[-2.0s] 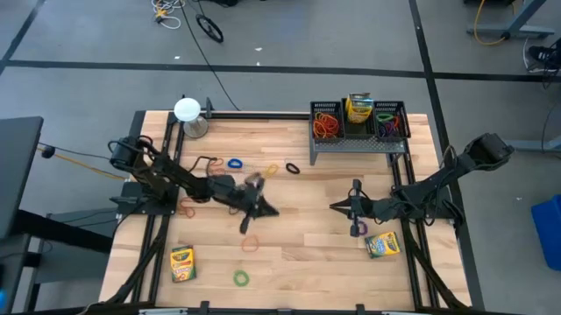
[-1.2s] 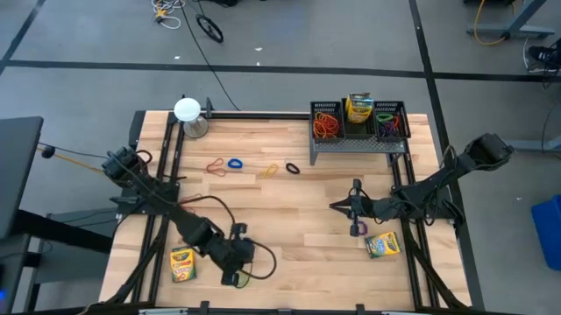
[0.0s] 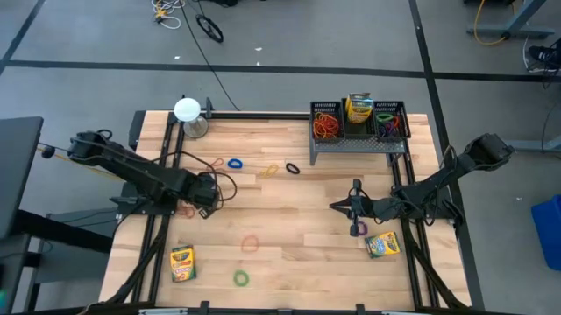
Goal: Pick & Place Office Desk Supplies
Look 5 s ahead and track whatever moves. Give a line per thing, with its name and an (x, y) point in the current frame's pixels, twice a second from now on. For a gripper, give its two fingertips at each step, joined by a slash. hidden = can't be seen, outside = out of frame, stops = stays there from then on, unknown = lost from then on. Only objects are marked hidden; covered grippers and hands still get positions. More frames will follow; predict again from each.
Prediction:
red rubber band: (186, 208) (187, 209) (187, 209) (216, 209) (252, 209) (288, 209) (304, 196) (314, 179) (325, 162) (325, 148) (323, 135)
robot's left gripper: (200, 196)/(204, 200) (197, 197)/(201, 201) (209, 196)/(209, 196) (251, 194)/(251, 194) (285, 205)/(285, 205) (299, 207)/(299, 208) (301, 208)/(301, 209) (286, 195)/(285, 203) (262, 174)/(263, 183) stops
robot's right gripper: (329, 207)/(329, 205) (329, 207)/(329, 205) (329, 207)/(329, 205) (328, 207)/(328, 205) (327, 209)/(328, 205) (309, 211)/(310, 200) (295, 209)/(297, 200) (299, 202)/(299, 202) (316, 165)/(316, 164) (328, 103)/(328, 103) (324, 114)/(325, 113)

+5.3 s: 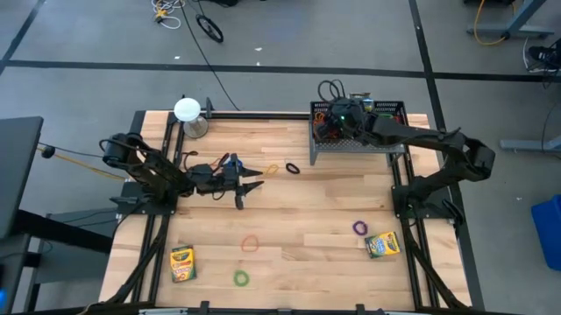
robot's left gripper: (263, 173)/(264, 181) (264, 173)/(265, 181) (264, 173)/(265, 181) (264, 173)/(265, 181) (264, 173)/(265, 182) (264, 172)/(265, 181) (265, 177)/(267, 185) (270, 201)/(270, 205) (253, 258)/(252, 265) (249, 272)/(246, 282) (238, 262)/(236, 272)
robot's right gripper: (324, 112)/(330, 109) (324, 109)/(336, 104) (321, 120)/(331, 116) (322, 120)/(333, 108) (320, 115)/(329, 100) (328, 132)/(331, 127) (322, 185)/(323, 183) (321, 200)/(322, 199) (320, 200)/(320, 199) (316, 200)/(316, 198) (314, 203)/(315, 201)

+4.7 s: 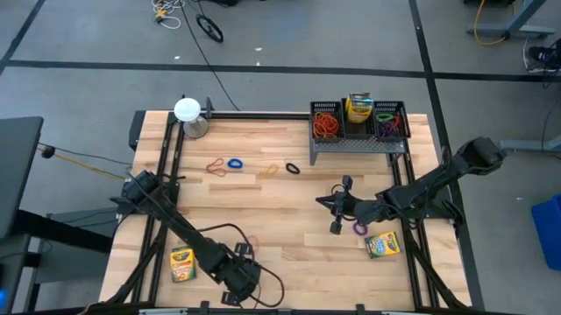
green hair tie: hidden hidden hidden hidden (292, 199) (292, 198) (293, 196) (293, 195) (305, 188) (340, 159) (375, 127)
orange rubber band: (250, 244) (250, 244) (250, 244) (260, 238) (273, 231) stops
robot's left gripper: (249, 273)/(246, 283) (239, 267)/(237, 277) (243, 256)/(243, 257) (285, 229)/(285, 229) (289, 195)/(289, 196) (289, 190)/(290, 191) (290, 189)/(290, 190) (289, 190)/(290, 191) (284, 188)/(286, 197) (263, 179)/(265, 187) (262, 178)/(264, 185)
robot's right gripper: (316, 200)/(316, 199) (314, 203)/(314, 202) (314, 204)/(314, 202) (314, 204)/(314, 203) (306, 203)/(308, 198) (298, 199)/(301, 191) (297, 194)/(300, 188) (293, 195)/(295, 192) (299, 193)/(300, 192) (341, 159)/(342, 157) (383, 124)/(385, 123)

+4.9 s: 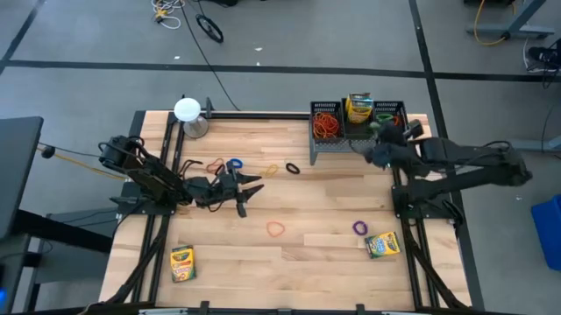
green hair tie: (375, 127) hidden hidden hidden (386, 116) stops
robot's left gripper: (261, 177)/(264, 185) (262, 178)/(264, 186) (262, 178)/(264, 186) (262, 178)/(264, 186) (262, 179)/(264, 186) (266, 184)/(267, 192) (281, 202)/(281, 209) (272, 230)/(272, 233) (272, 217)/(273, 226) (267, 224)/(267, 224) (286, 178)/(286, 178)
robot's right gripper: (377, 128)/(379, 127) (393, 114)/(395, 113) (389, 116)/(397, 112) (387, 124)/(391, 122) (360, 152)/(361, 152) (345, 174)/(345, 173) (333, 201)/(333, 201) stops

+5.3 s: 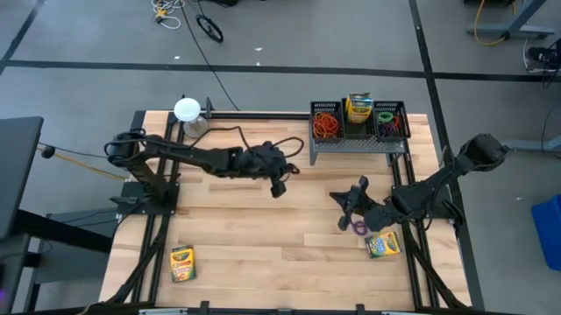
orange rubber band: hidden (302, 185) (305, 186) (309, 182) (316, 173) (322, 140) (324, 121) (324, 124) stops
robot's left gripper: (292, 169)/(292, 169) (298, 181)/(298, 181) (300, 183)/(300, 183) (295, 179)/(296, 183) (281, 171)/(282, 177) (269, 170)/(269, 176) (269, 170)/(270, 176) (269, 170)/(270, 176) (269, 171)/(270, 177) (269, 173)/(270, 179) (268, 177)/(269, 182)
robot's right gripper: (329, 195)/(330, 194) (307, 193)/(312, 185) (302, 193)/(304, 187) (304, 188)/(304, 187) (311, 175)/(312, 175) (328, 127)/(328, 127) (327, 117)/(329, 115) (325, 116)/(336, 109) (329, 163)/(330, 163) (316, 202)/(317, 202) (311, 205)/(311, 204)

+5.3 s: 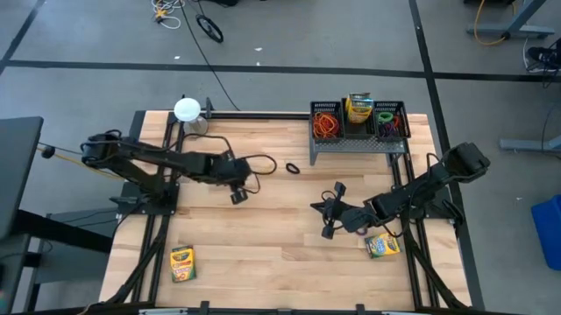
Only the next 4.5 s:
blue hair tie: hidden (235, 164) hidden (258, 188) (283, 207) (289, 208) (289, 208) (289, 209) (288, 209) (298, 204)
robot's left gripper: (246, 175)/(247, 179) (236, 161)/(239, 170) (235, 167)/(236, 170) (255, 191)/(255, 191) (282, 210)/(282, 211) (286, 208)/(286, 216) (273, 213)/(272, 217) (262, 199)/(262, 200) stops
robot's right gripper: (311, 205)/(311, 205) (310, 205)/(310, 205) (310, 205)/(310, 205) (310, 205)/(310, 205) (310, 205)/(310, 205) (310, 206)/(310, 205) (308, 206)/(309, 202) (292, 214)/(296, 201) (291, 213)/(293, 204) (300, 208)/(301, 205)

